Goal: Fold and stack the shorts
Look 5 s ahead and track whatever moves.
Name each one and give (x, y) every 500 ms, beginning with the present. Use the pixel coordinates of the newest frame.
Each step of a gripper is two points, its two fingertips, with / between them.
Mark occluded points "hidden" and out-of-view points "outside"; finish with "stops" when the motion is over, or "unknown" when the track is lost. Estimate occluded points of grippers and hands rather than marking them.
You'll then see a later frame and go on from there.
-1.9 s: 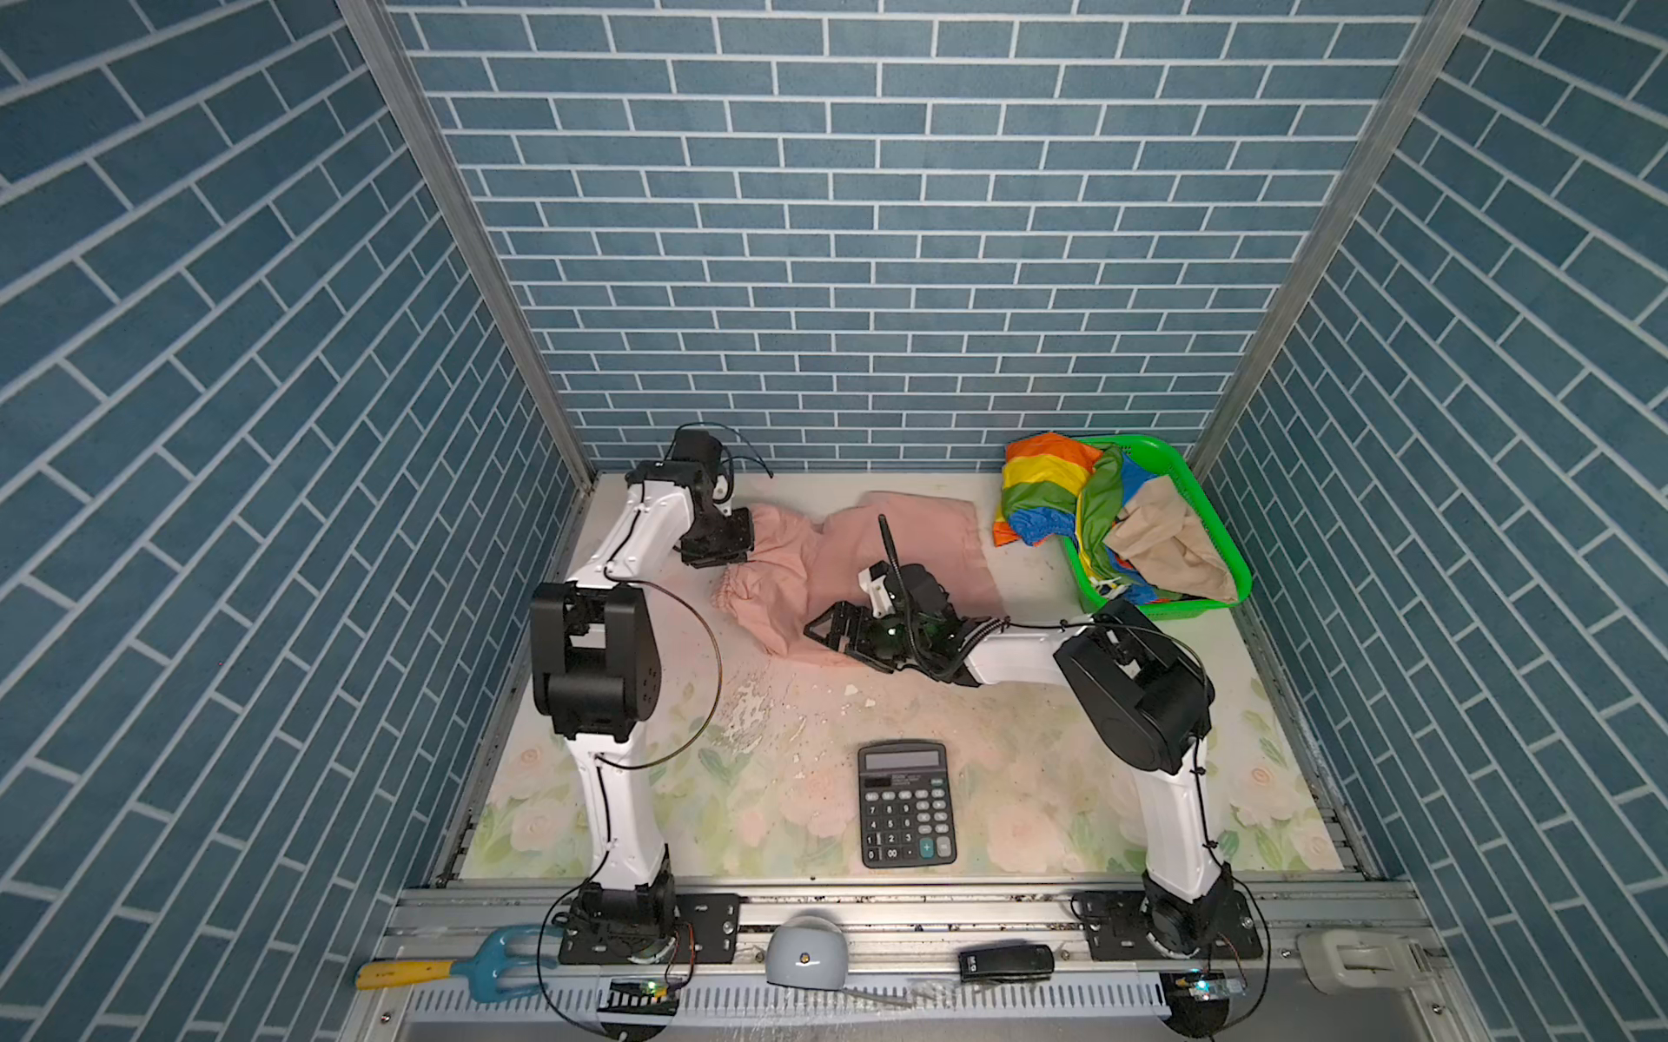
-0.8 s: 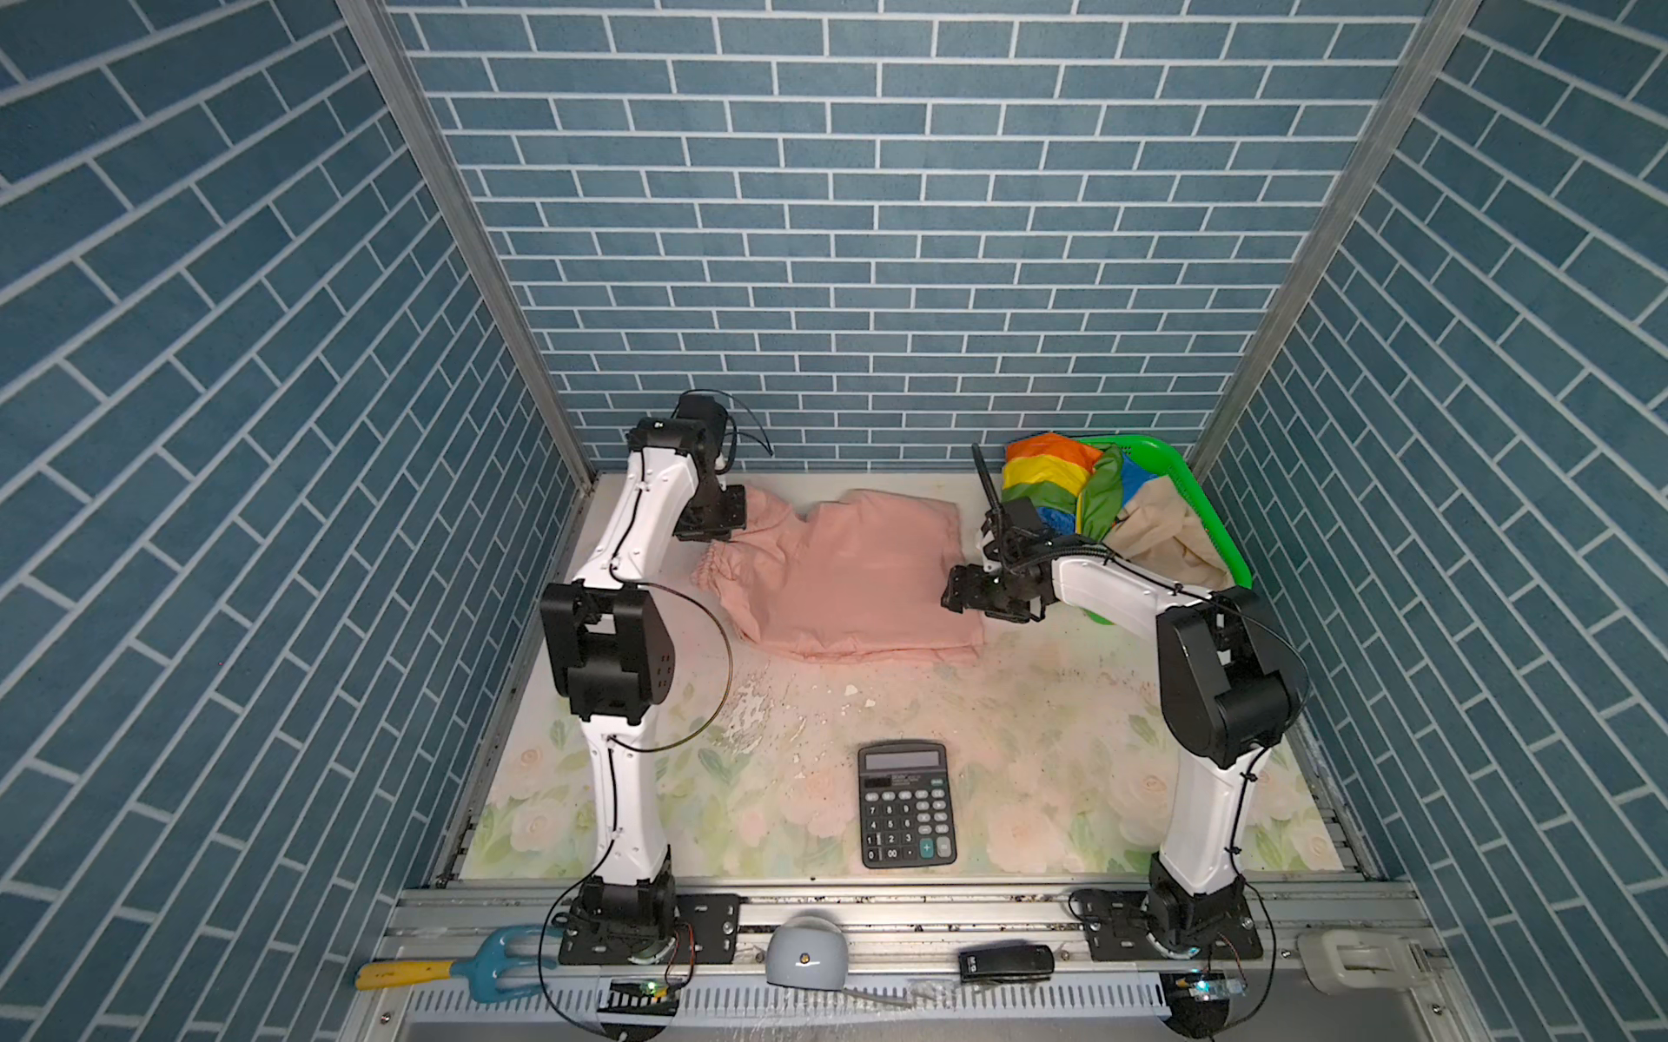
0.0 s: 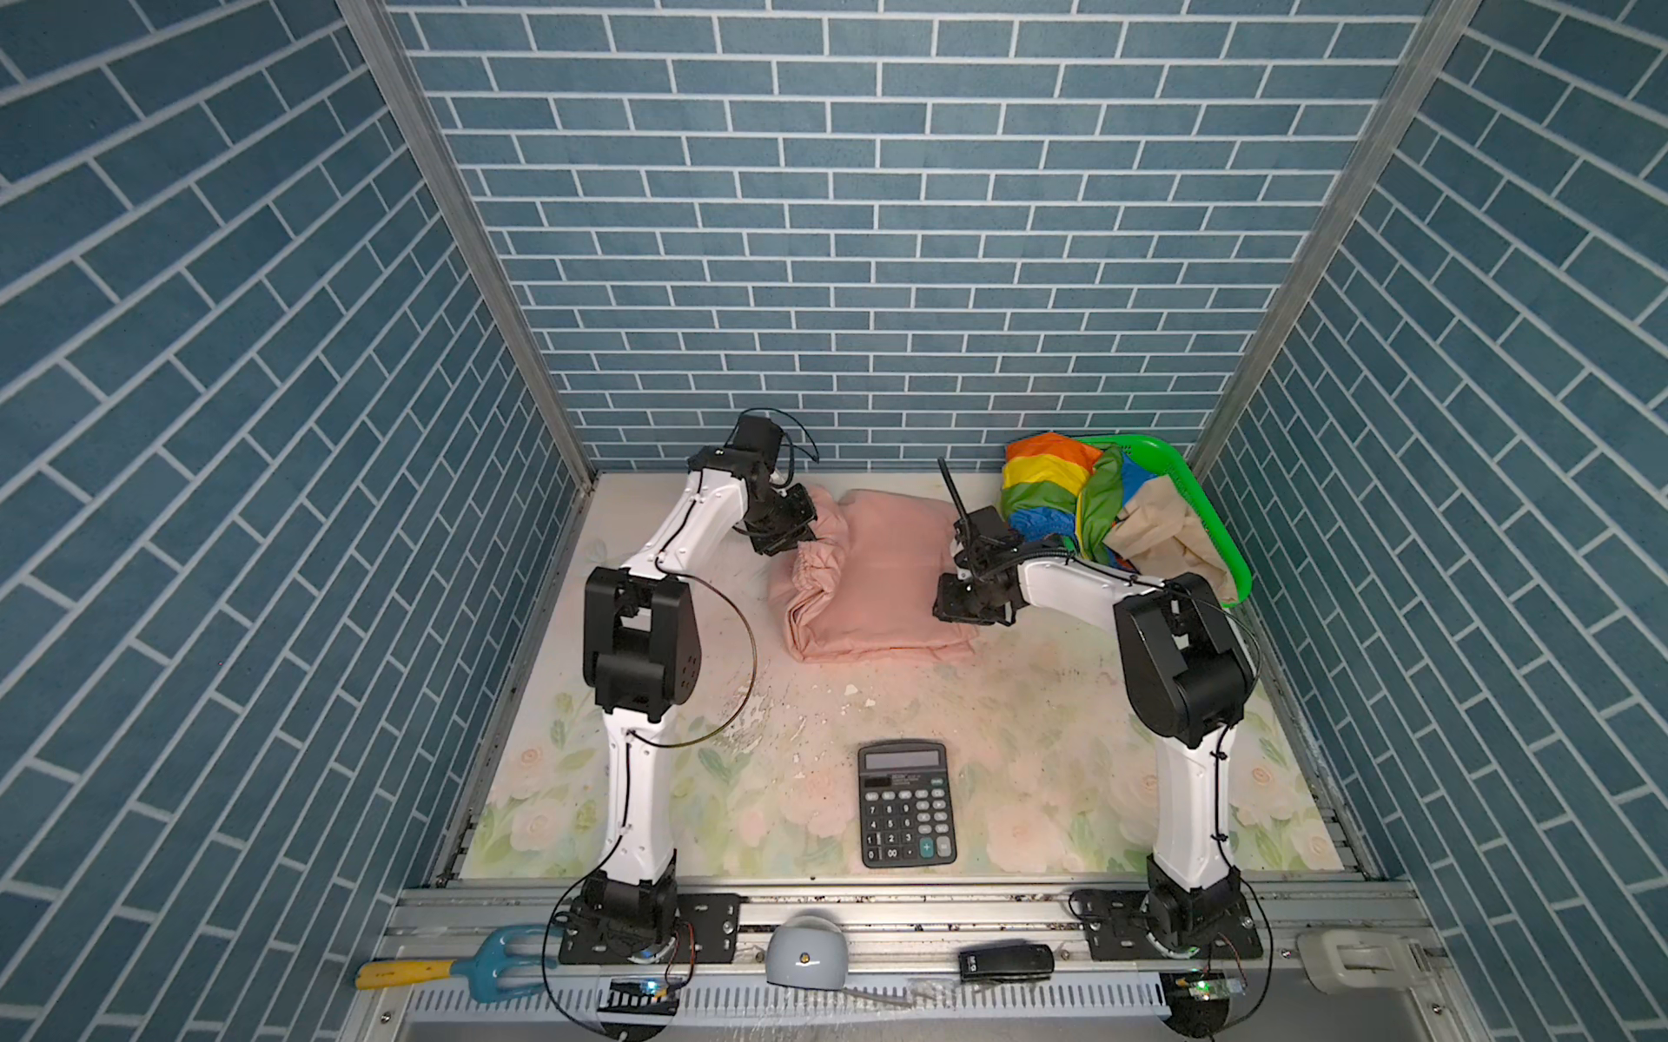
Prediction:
pink shorts: (878, 576) (886, 576) (888, 576) (889, 576) (889, 576) (908, 579) (939, 584) stops
robot's left gripper: (812, 541)/(816, 539) (857, 543)/(863, 539) (877, 520)/(909, 483) (824, 574)/(840, 530) (817, 606)/(829, 559) (821, 623)/(835, 578) (839, 557)/(867, 520) (871, 560)/(898, 523) (860, 552)/(885, 514) (865, 528)/(895, 494) (901, 581)/(934, 547)
robot's right gripper: (933, 612)/(956, 614) (928, 610)/(950, 612) (930, 598)/(972, 602) (868, 572)/(921, 560) (874, 596)/(923, 579) (944, 602)/(996, 591) (957, 552)/(1012, 548) (938, 551)/(981, 545) (973, 543)/(974, 543) (986, 534)/(996, 533) (997, 564)/(1033, 562)

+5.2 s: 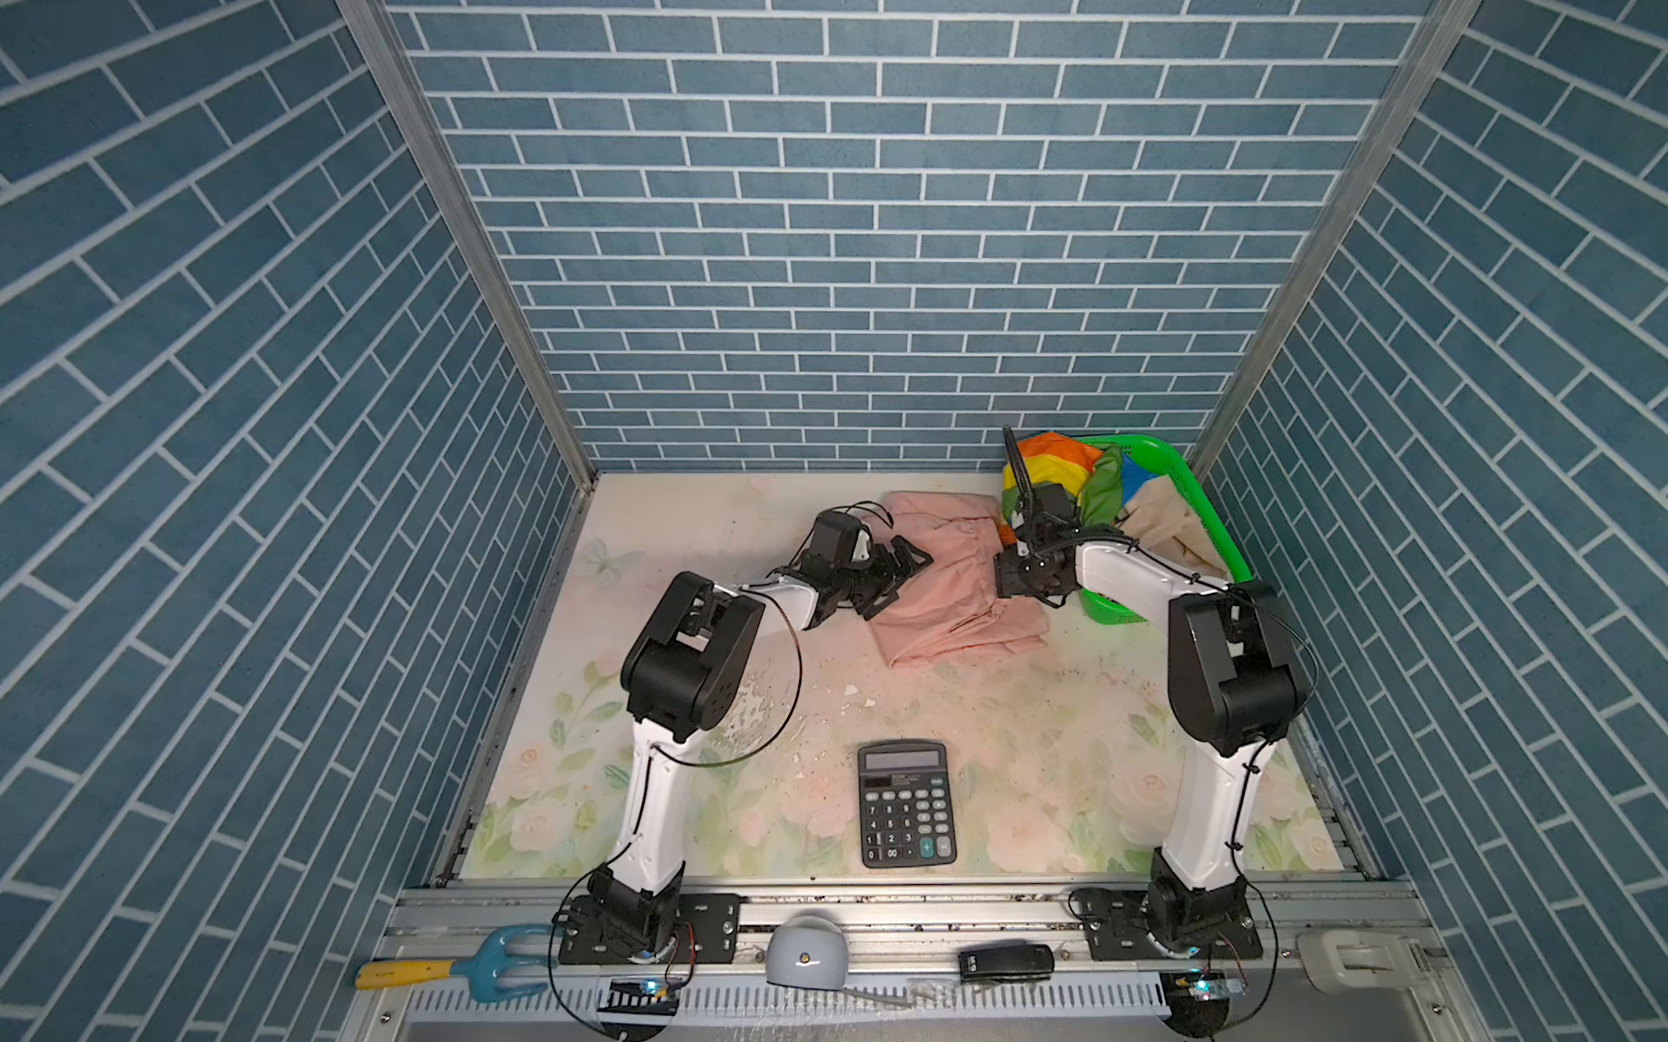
pink shorts: (949, 578) (945, 578) (943, 578) (943, 578) (923, 578) (812, 573) (689, 562) (673, 559) (646, 555) stops
robot's left gripper: (899, 593)/(932, 560) (873, 568)/(921, 549) (842, 582)/(894, 574) (854, 595)/(893, 588) (866, 591)/(868, 591) (731, 556)/(733, 557) (619, 532)/(621, 533) (602, 539)/(604, 540) (578, 538)/(580, 539) (582, 460)/(638, 489) (884, 475)/(925, 522)
robot's right gripper: (997, 583)/(1035, 580) (997, 593)/(1038, 590) (997, 587)/(1054, 588) (1007, 603)/(1065, 608) (1014, 597)/(1072, 604) (1003, 596)/(1058, 605) (975, 601)/(1027, 610) (967, 587)/(1016, 597) (963, 591)/(1012, 601) (994, 566)/(1049, 577) (1090, 492)/(1149, 516)

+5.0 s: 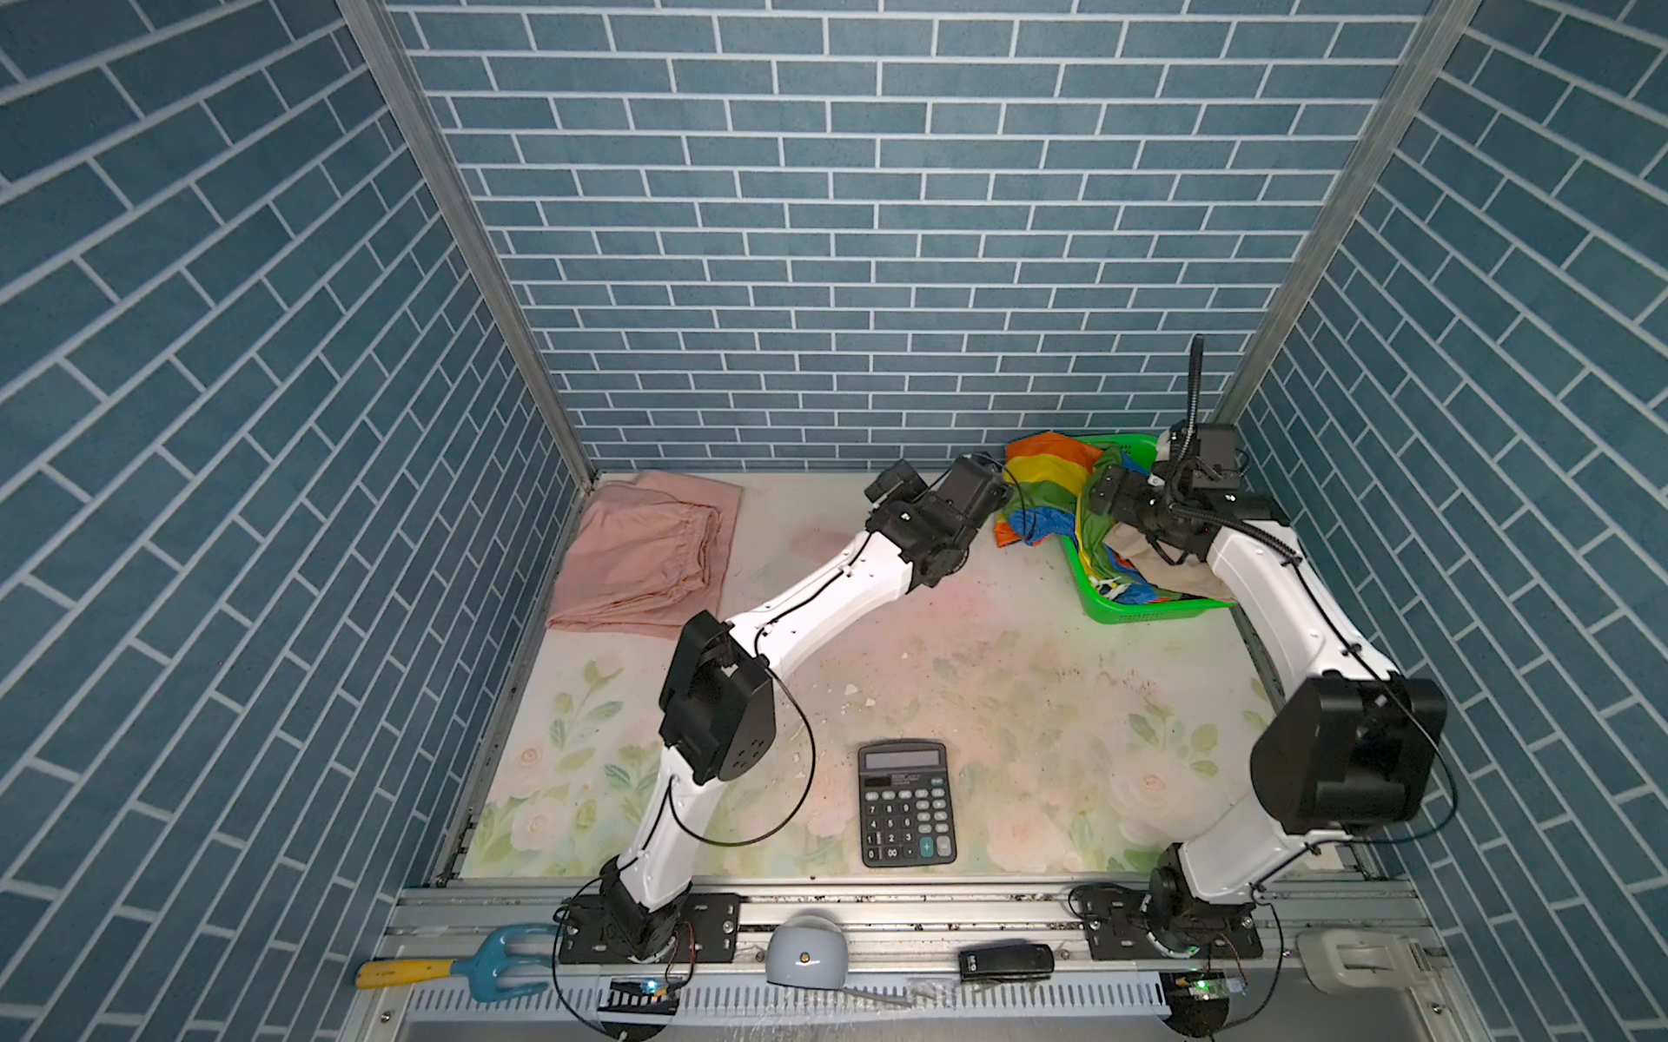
rainbow striped shorts: (1076, 505) (1076, 505) (1083, 484) (1091, 463) (1083, 473) (1076, 492) (1075, 494) (1071, 492) (1072, 419) (1029, 408) (960, 473)
robot's left gripper: (884, 475)/(925, 521) (927, 518)/(975, 559) (940, 534)/(995, 568) (920, 547)/(984, 560) (904, 555)/(967, 566) (904, 565)/(963, 569) (909, 575)/(965, 578) (899, 595)/(955, 597) (897, 578)/(953, 579) (847, 555)/(902, 546) (792, 551)/(845, 535)
robot's right gripper: (1090, 492)/(1149, 516) (1080, 488)/(1118, 504) (1105, 499)/(1106, 499) (1137, 391)/(1138, 391) (1142, 374)/(1143, 375) (1118, 454)/(1129, 460) (1096, 468)/(1153, 488) (1070, 457)/(1071, 457) (1128, 332)/(1129, 333) (1044, 278)/(1044, 279) (984, 301)/(984, 301)

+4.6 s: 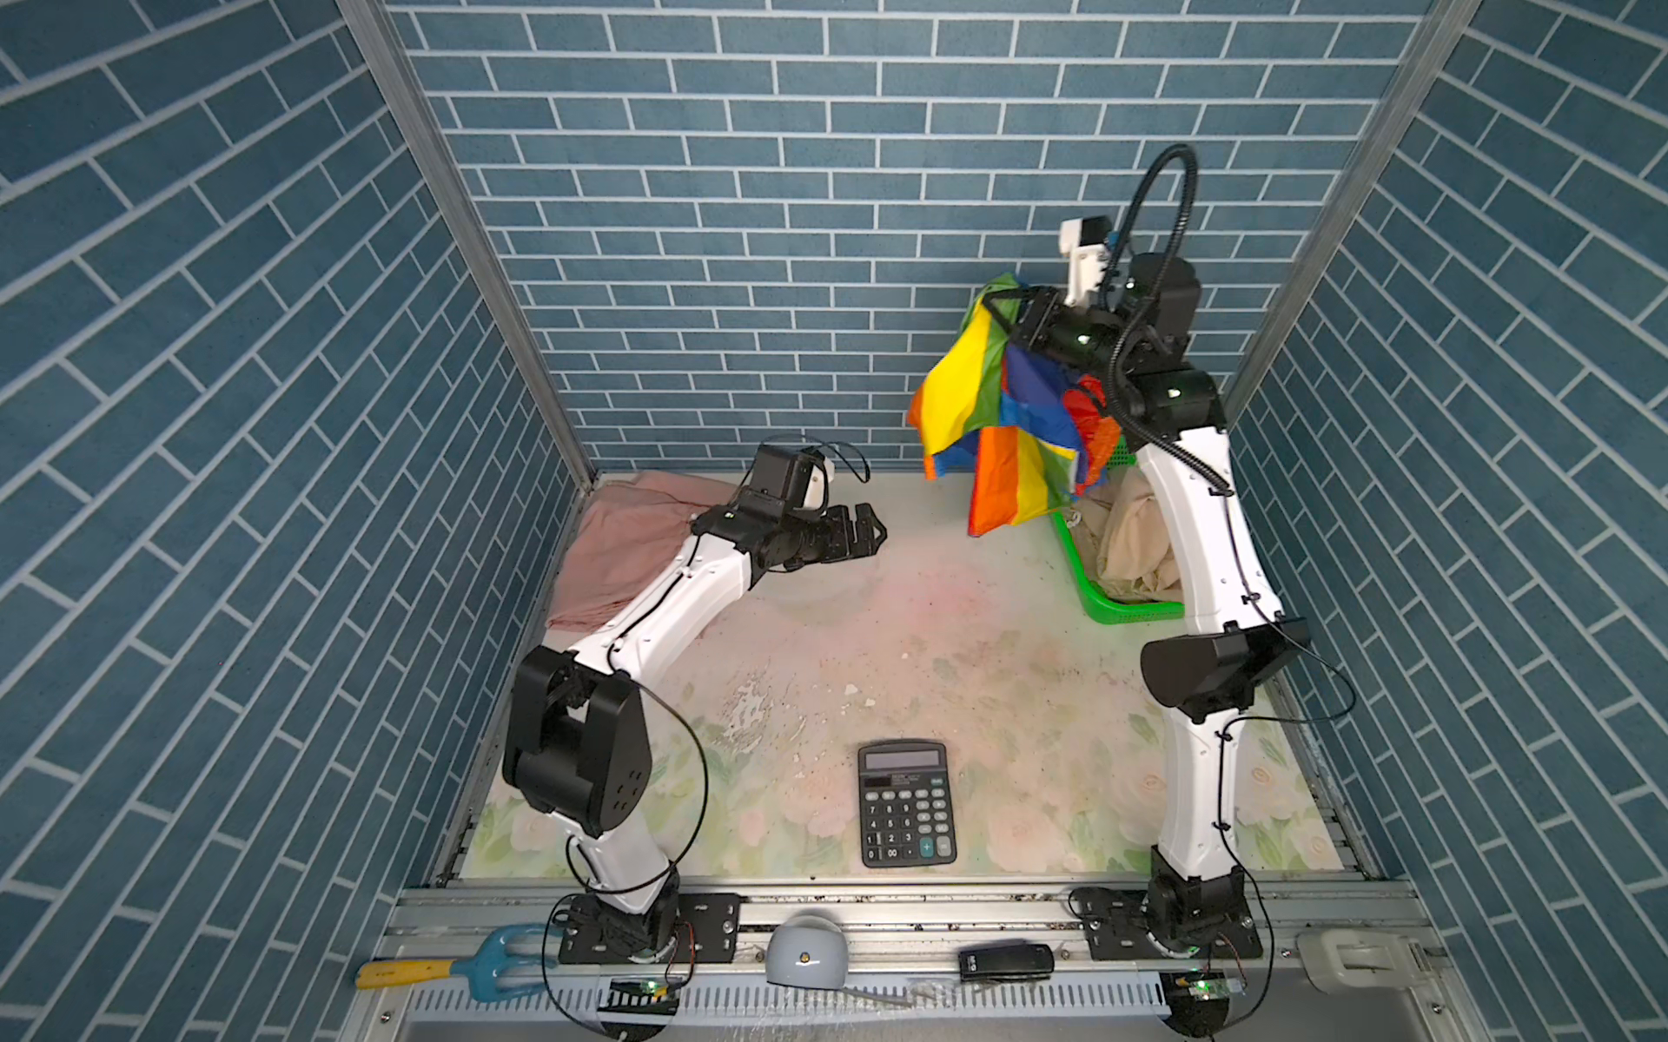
rainbow striped shorts: (1016, 412) (946, 488) (905, 534) (907, 533) (909, 532) (920, 533) (947, 537) (974, 540) (1011, 563) stops
robot's left gripper: (831, 546)/(887, 535) (780, 548)/(832, 529) (738, 559)/(789, 535) (732, 580)/(779, 551) (706, 597)/(740, 555) (703, 596)/(733, 552) (703, 598)/(734, 555) (772, 593)/(811, 559) (852, 612)/(894, 581) (907, 627)/(954, 604) (921, 641)/(954, 624)
robot's right gripper: (985, 295)/(985, 296) (993, 328)/(994, 328) (944, 497)/(995, 508) (843, 588)/(895, 568) (797, 622)/(842, 590) (803, 601)/(825, 582) (809, 560)/(810, 559) (1074, 456)/(1076, 456) (1134, 576)/(1135, 577) (1128, 552)/(1129, 553) (1126, 529)/(1127, 530)

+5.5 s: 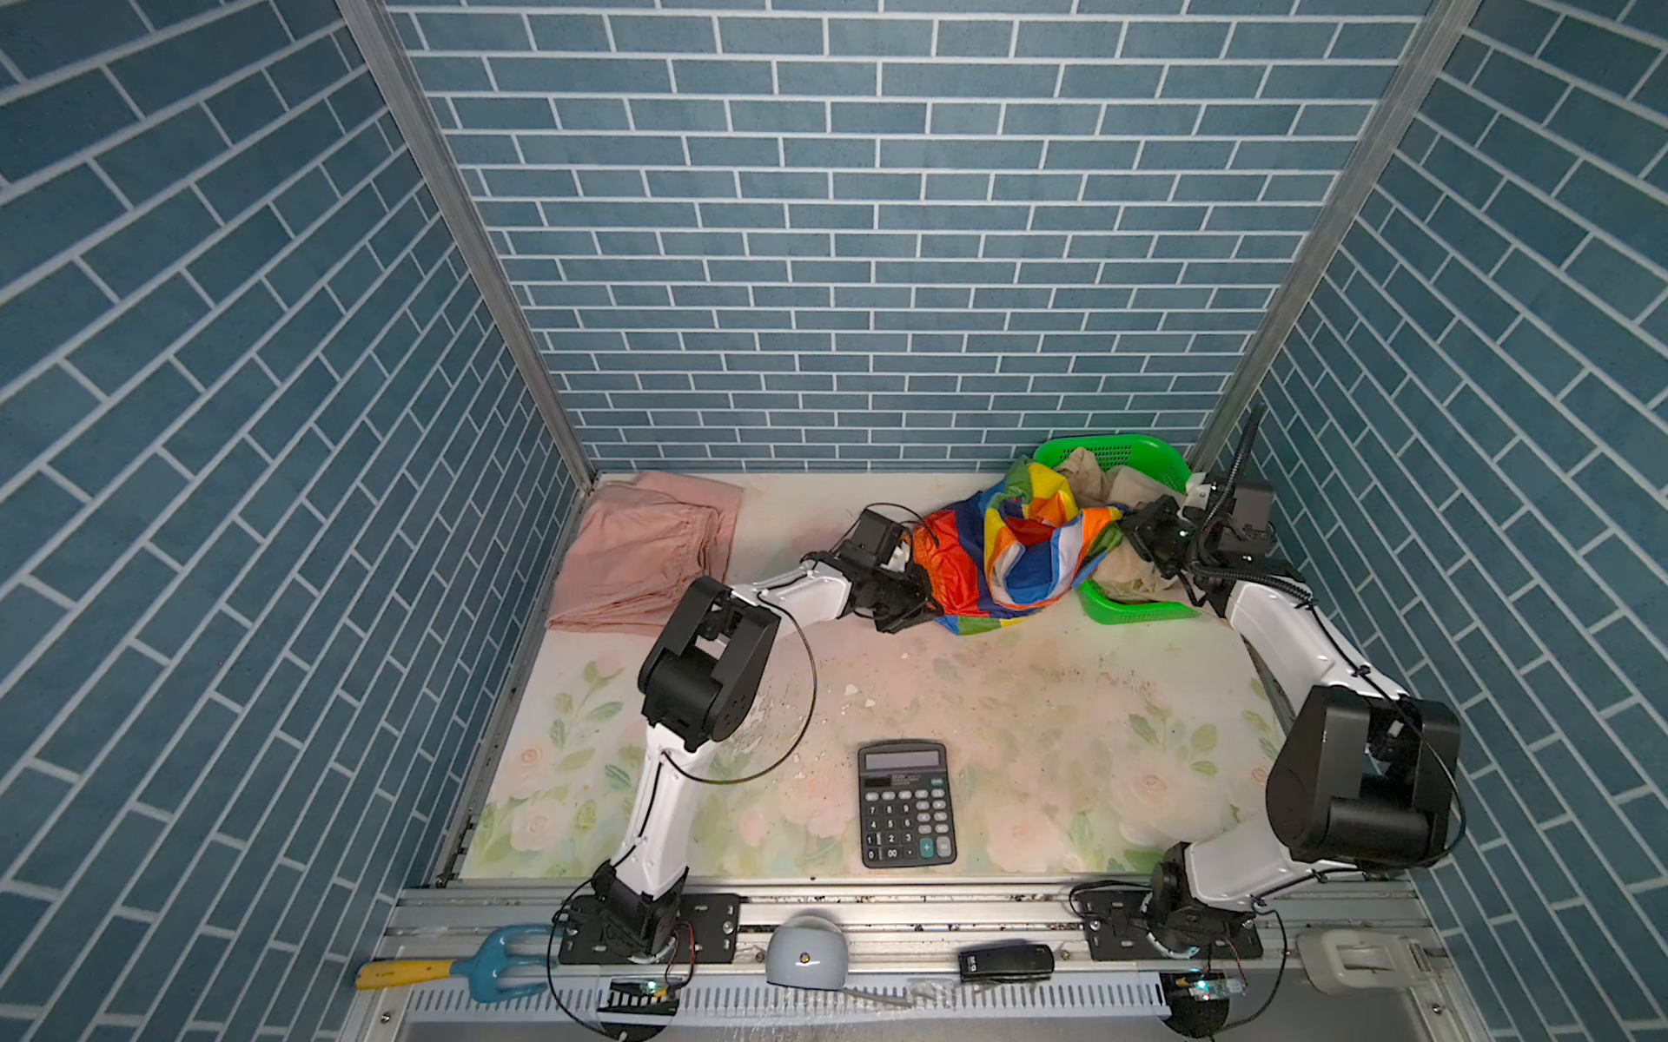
rainbow striped shorts: (1009, 552) (955, 483) (947, 456) (916, 491) (918, 386) (899, 465) (886, 553) (896, 571) (902, 581) (902, 581) (915, 597)
robot's left gripper: (939, 612)/(941, 610) (842, 373)/(845, 370) (819, 339)/(821, 336) (805, 408)/(807, 405) (783, 280)/(784, 277) (768, 516)/(769, 513) (727, 647)/(734, 626) (708, 581)/(738, 536) (759, 570)/(794, 531) (794, 570)/(832, 534) (804, 609)/(844, 575)
robot's right gripper: (1118, 517)/(1118, 518) (1120, 369)/(1120, 370) (1149, 327)/(1150, 327) (1046, 396)/(1046, 397) (1086, 240)/(1086, 241) (1029, 472)/(1029, 473) (1034, 600)/(1043, 610) (1025, 495)/(1068, 518) (974, 480)/(1012, 501) (953, 491)/(975, 507) (981, 520)/(981, 520)

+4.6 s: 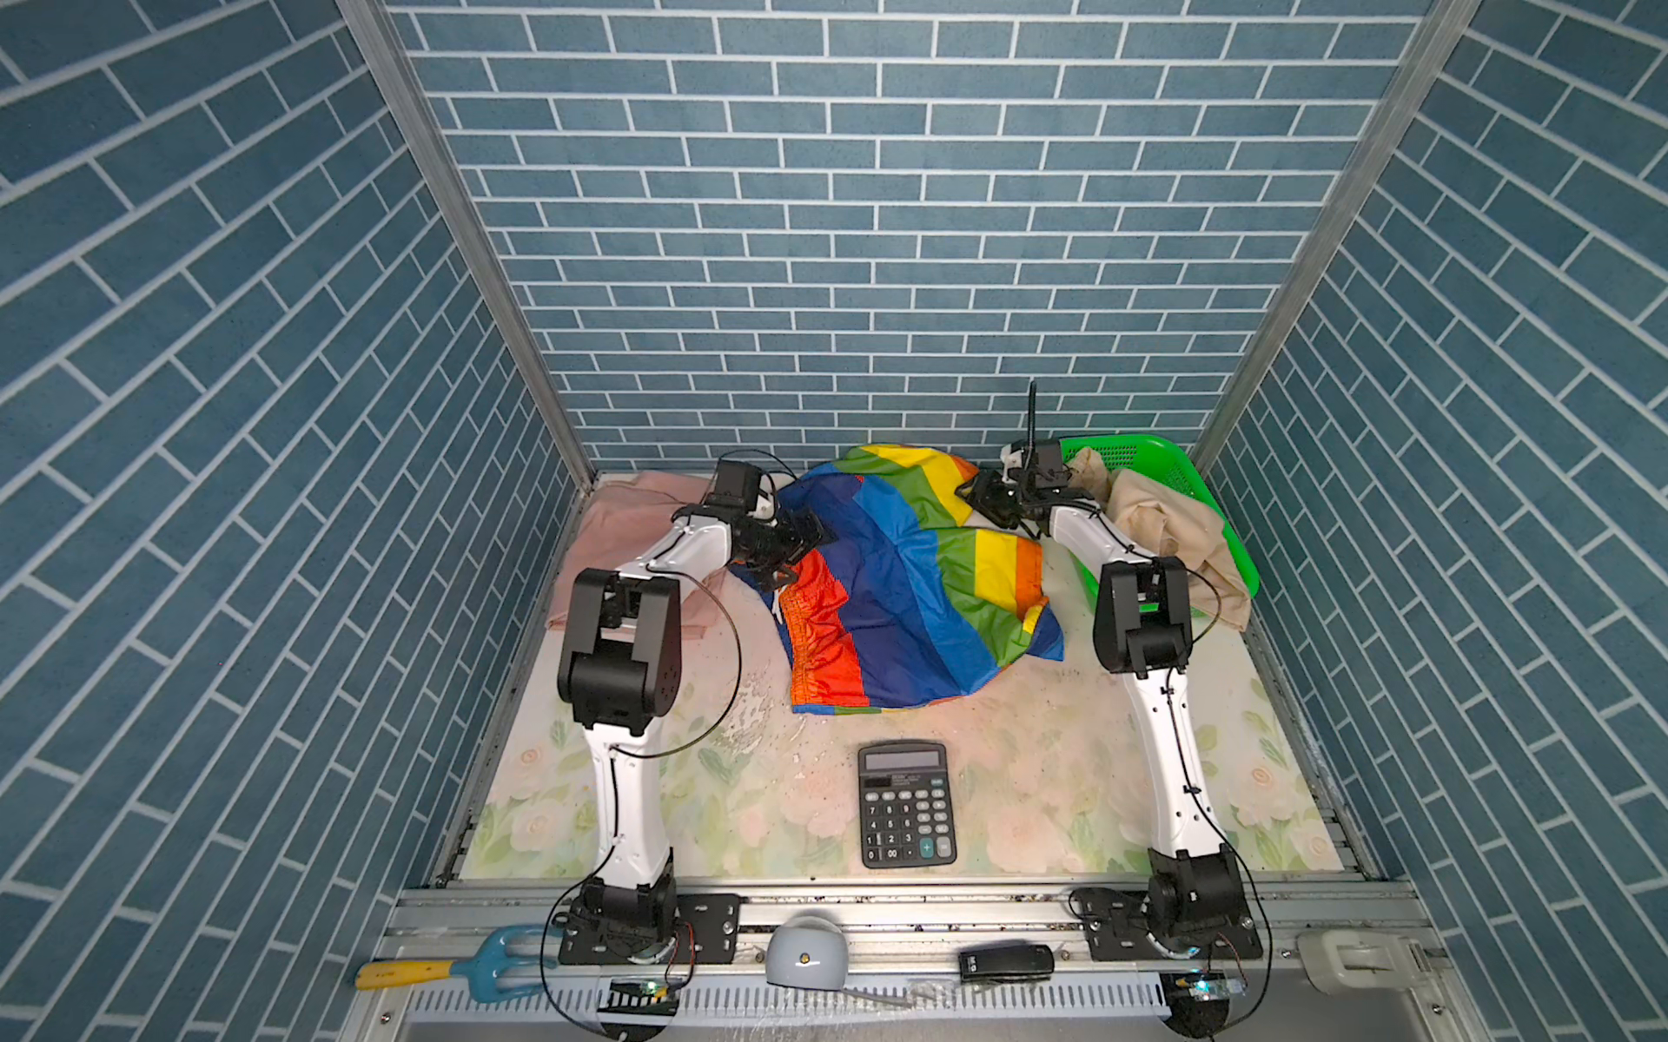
rainbow striped shorts: (902, 581) (917, 599) (930, 633) (930, 633) (930, 633) (930, 633) (930, 633) (930, 633) (931, 630) (933, 606) (925, 620)
robot's left gripper: (799, 574)/(837, 538) (801, 612)/(842, 579) (774, 576)/(824, 553) (730, 558)/(784, 550) (742, 565)/(786, 558) (743, 568)/(781, 563) (766, 568)/(769, 568) (764, 555)/(766, 555) (763, 556)/(766, 555) (760, 547)/(763, 547) (759, 523)/(762, 523)
robot's right gripper: (955, 490)/(973, 503) (989, 525)/(990, 526) (1027, 585)/(1044, 592) (1018, 524)/(1069, 539) (1010, 534)/(1060, 549) (1007, 537)/(1055, 551) (988, 488)/(1038, 502) (958, 478)/(1000, 494) (951, 473)/(973, 490) (981, 442)/(982, 442) (1028, 452)/(1029, 453)

